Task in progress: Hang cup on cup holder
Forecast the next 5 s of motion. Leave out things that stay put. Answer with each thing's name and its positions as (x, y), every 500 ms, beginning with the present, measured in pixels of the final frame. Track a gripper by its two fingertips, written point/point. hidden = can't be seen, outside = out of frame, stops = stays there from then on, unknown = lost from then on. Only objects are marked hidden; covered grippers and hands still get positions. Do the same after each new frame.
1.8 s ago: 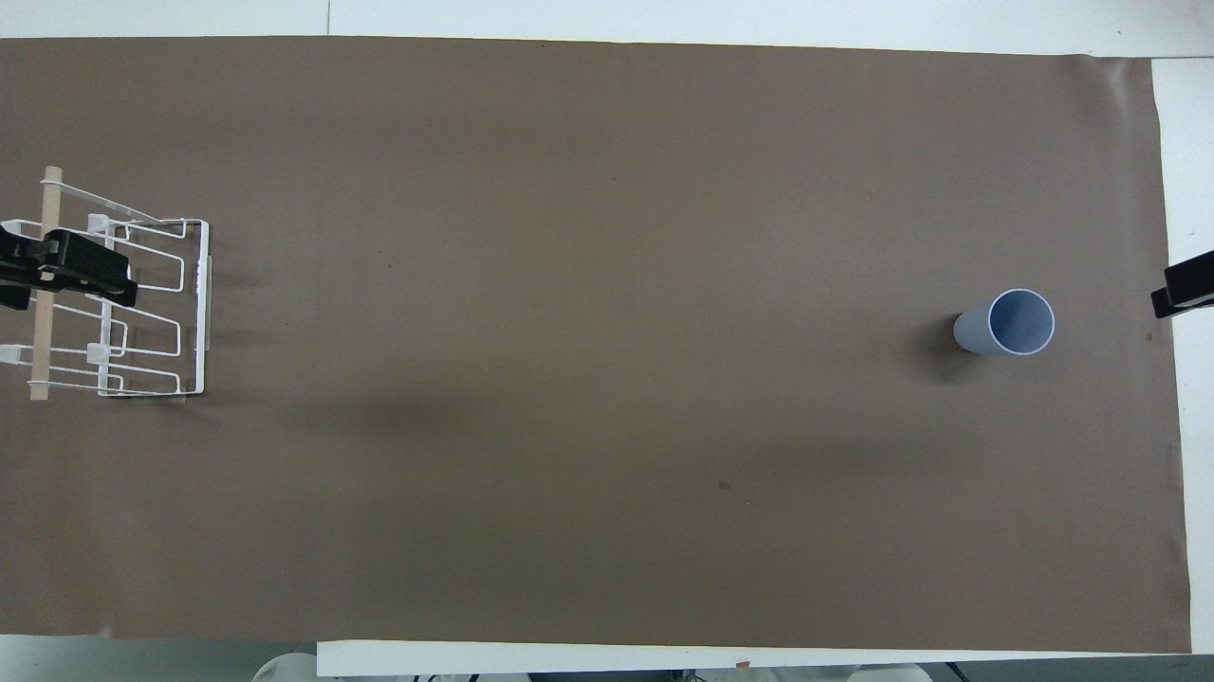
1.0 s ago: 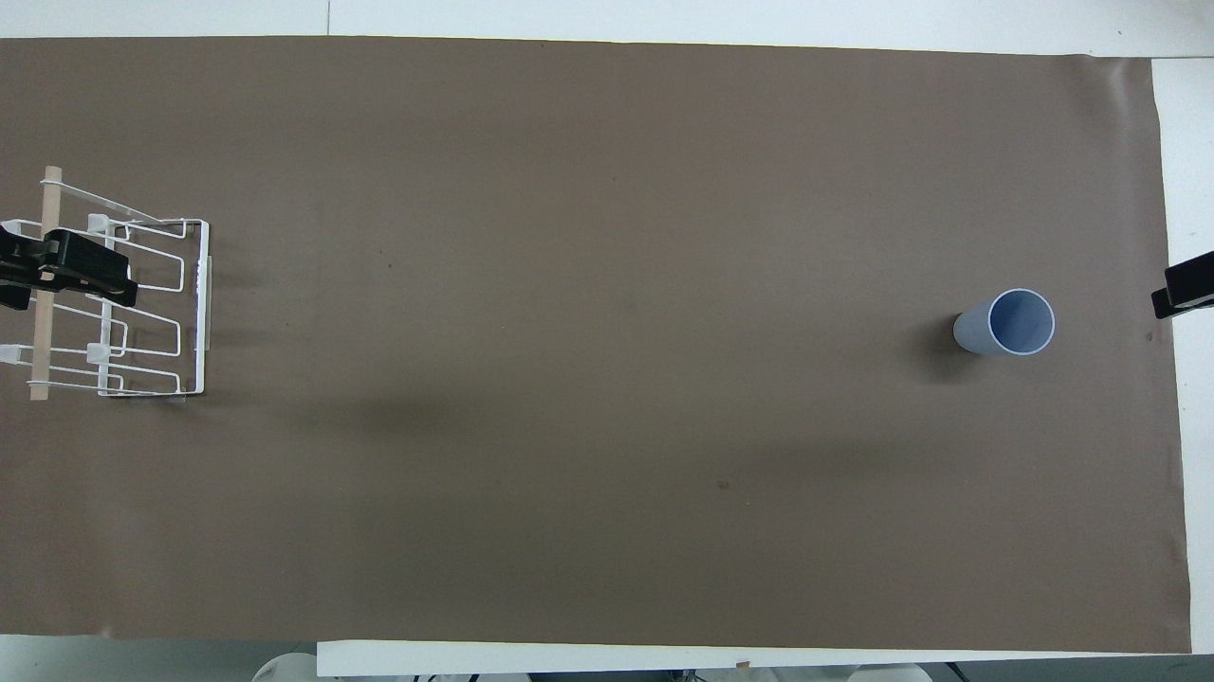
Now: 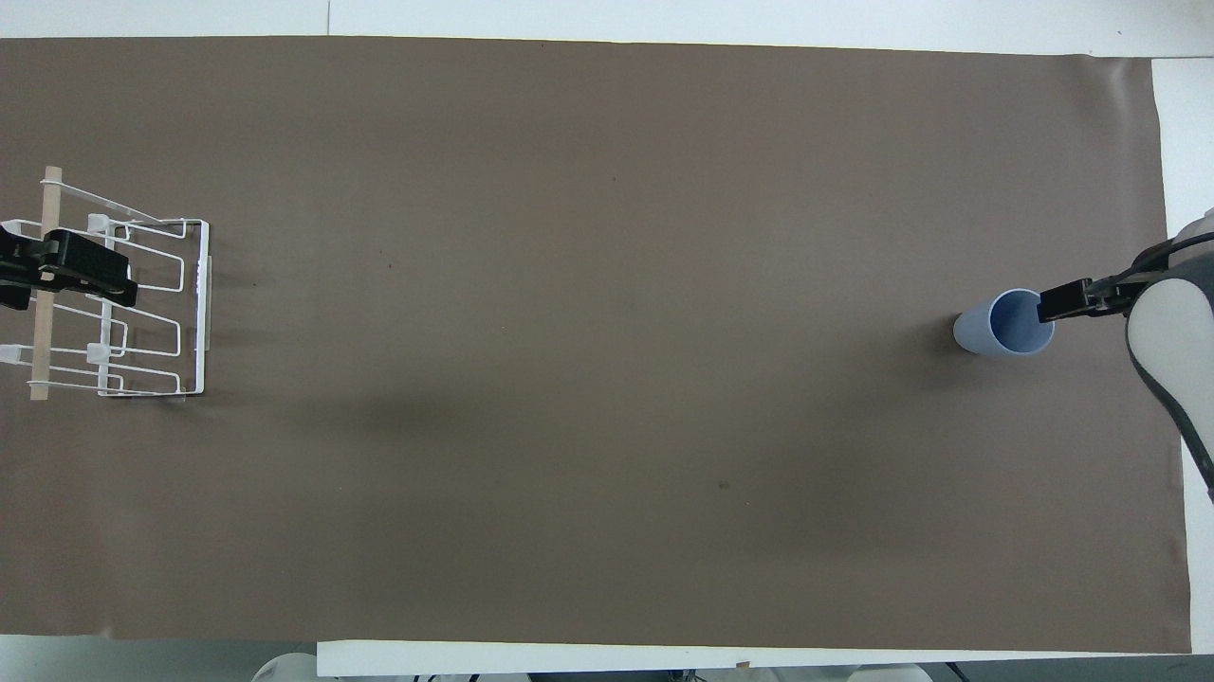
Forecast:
blue plastic cup: (1005, 324) (1005, 324) (1005, 324) (1005, 324) (998, 318) (929, 303) (731, 295) (634, 302) (613, 310) (612, 318) (612, 322)
robot's left gripper: (124, 294)/(24, 299) (127, 295)/(26, 299) (124, 295)/(23, 300) (121, 302)/(19, 306) (127, 290)/(24, 313) (277, 240)/(218, 324) (413, 227)/(406, 332) (533, 255)/(528, 360) (578, 252)/(583, 348) (615, 274)/(618, 364) (613, 282)/(615, 372)
robot's right gripper: (1121, 309)/(1042, 315) (1098, 315)/(1024, 321) (1072, 318)/(1012, 323) (1050, 323)/(1017, 326) (1033, 321)/(1030, 321) (959, 310)/(956, 310) (756, 304)/(754, 303) (649, 318)/(647, 317) (638, 329)/(636, 327) (626, 342)/(623, 340) (627, 345)/(625, 343)

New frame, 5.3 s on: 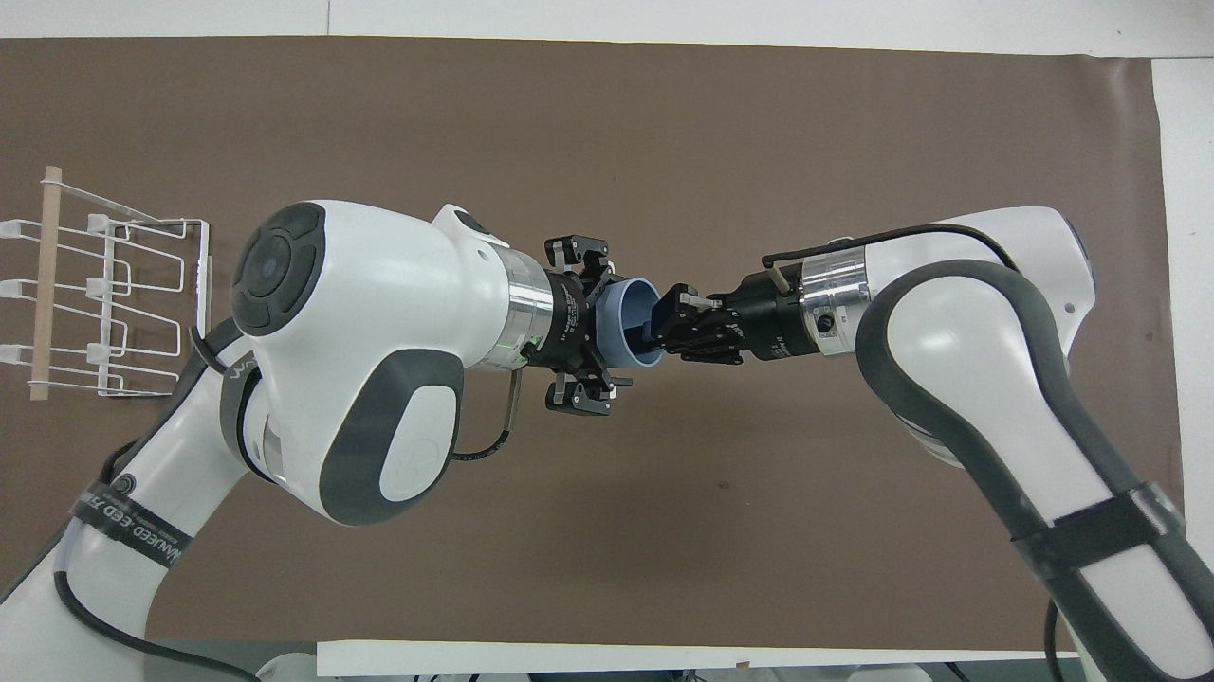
blue plastic cup: (613, 322) (616, 324) (610, 323) (530, 309) (341, 280) (188, 211) (105, 182) (61, 183) (63, 197) (88, 214) (129, 231)
robot's left gripper: (620, 284)/(621, 375) (624, 285)/(626, 369) (626, 290)/(627, 367) (540, 278)/(536, 351) (345, 246)/(310, 309) (213, 205)/(170, 254) (110, 164)/(75, 220) (70, 168)/(42, 230) (79, 184)/(52, 244) (90, 188)/(61, 253) (96, 184)/(69, 257)
robot's right gripper: (628, 344)/(626, 343) (628, 346)/(626, 345) (631, 347)/(624, 342) (722, 302)/(681, 267) (945, 289)/(875, 275) (1166, 280)/(1060, 278) outside/(1123, 275) outside/(1107, 282) outside/(1147, 285) outside/(1128, 285) outside/(1132, 287)

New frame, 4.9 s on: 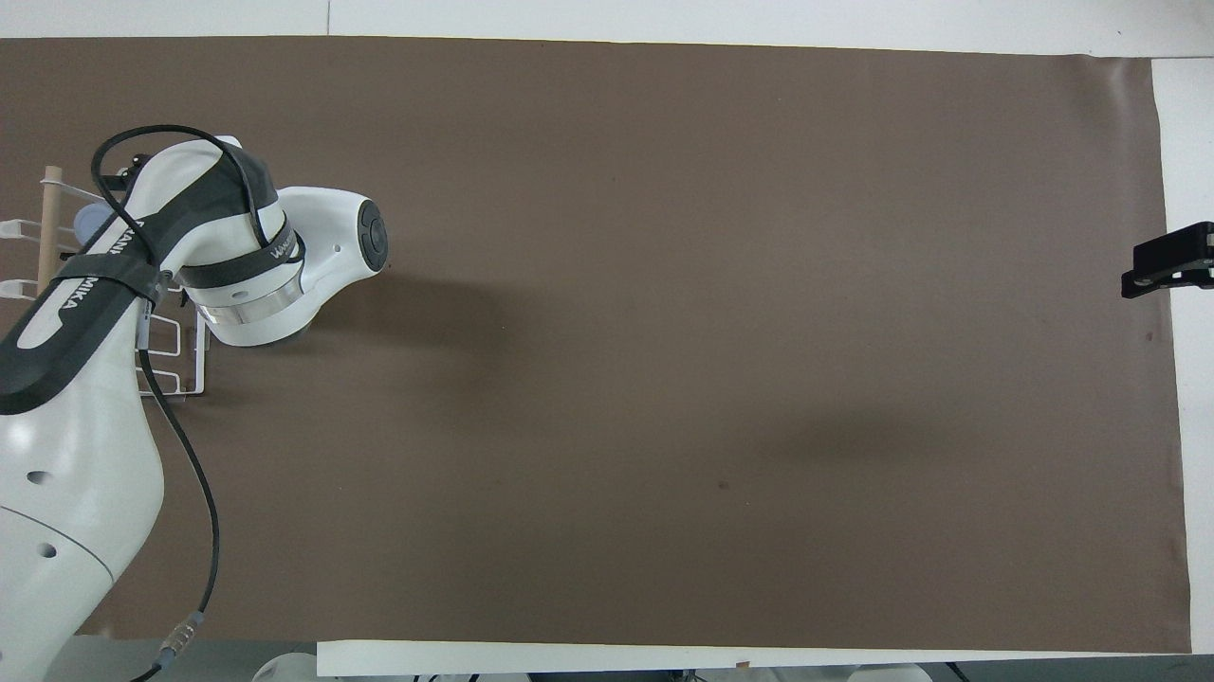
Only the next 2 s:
robot's left gripper: (94, 186)/(65, 257) (94, 190)/(65, 268) (114, 195)/(34, 260) (92, 228)/outside (117, 277)/(10, 293)
robot's right gripper: outside/(1130, 286) outside/(1133, 292) outside/(1153, 298) stops

